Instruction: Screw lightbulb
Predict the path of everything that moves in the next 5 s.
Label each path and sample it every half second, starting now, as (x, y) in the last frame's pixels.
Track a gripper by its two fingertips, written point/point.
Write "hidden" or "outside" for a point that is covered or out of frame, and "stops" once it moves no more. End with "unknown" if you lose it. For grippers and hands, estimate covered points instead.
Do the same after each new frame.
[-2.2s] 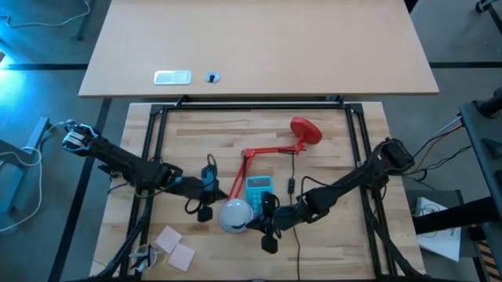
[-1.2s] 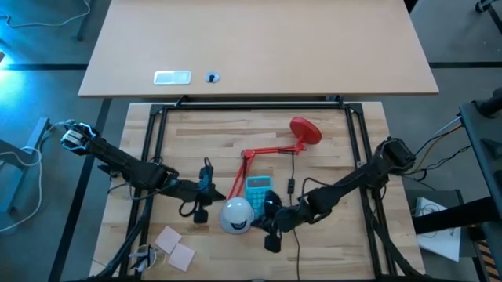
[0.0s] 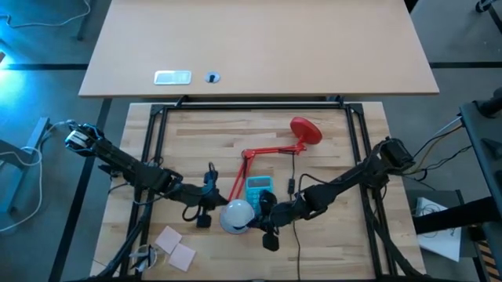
white lightbulb: (238, 214) (236, 215) (236, 215) (236, 215) (236, 212) (235, 208) (235, 208) (234, 206) stops
left gripper: (230, 201)/(228, 204) (222, 215)/(220, 218) (225, 202)/(224, 204) (222, 211)/(221, 213) (225, 205)/(224, 207) (221, 211)/(220, 213) (223, 207)/(222, 209) (226, 204)/(224, 207) (229, 202)/(227, 206) (231, 201)/(230, 204) (234, 201)/(233, 205)
right gripper: (246, 224)/(246, 226) (251, 210)/(252, 212) (246, 220)/(247, 222) (249, 216)/(249, 218) (246, 219)/(247, 221) (249, 207)/(249, 212) (246, 208)/(243, 217) (244, 206)/(240, 217) (242, 203)/(237, 214) (241, 201)/(234, 211) (238, 201)/(233, 211)

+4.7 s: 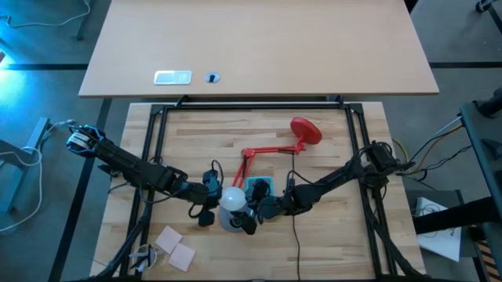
white lightbulb: (233, 201) (234, 204) (235, 205) (237, 195) (240, 185) (265, 177) (305, 170) (330, 165) (334, 166) (338, 166) (341, 166)
left gripper: (233, 201)/(231, 205) (235, 201)/(234, 205) (236, 201)/(235, 206) (228, 195)/(227, 199) (220, 188)/(220, 191) (213, 189)/(212, 191) (206, 195)/(205, 197) (202, 198)/(201, 200) (202, 198)/(201, 200) (202, 198)/(201, 199) (202, 185)/(202, 187)
right gripper: (239, 200)/(231, 211) (238, 201)/(235, 211) (238, 202)/(236, 210) (241, 192)/(238, 203) (244, 183)/(241, 196) (268, 174)/(264, 188) (305, 167)/(302, 179) (329, 163)/(326, 173) (333, 162)/(329, 172) (337, 161)/(332, 171) (337, 156)/(332, 166)

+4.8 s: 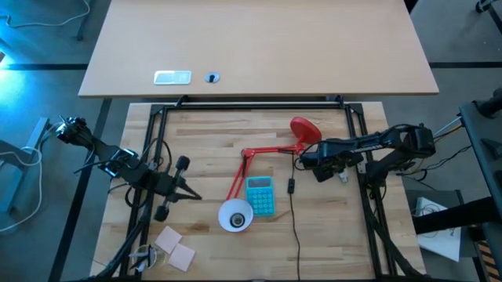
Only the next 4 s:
left gripper: (202, 197)/(202, 199) (202, 167)/(202, 169) (202, 137)/(202, 139) (203, 126)/(202, 128) (200, 142)/(199, 144) (196, 153)/(195, 156) (194, 158)/(193, 161) (198, 158)/(197, 161) (201, 162)/(201, 164)
right gripper: (339, 161)/(334, 171) (335, 148)/(328, 160) (332, 136)/(323, 148) (331, 133)/(324, 146) (327, 150)/(327, 160) (316, 165)/(317, 170) (312, 164)/(312, 168) stops

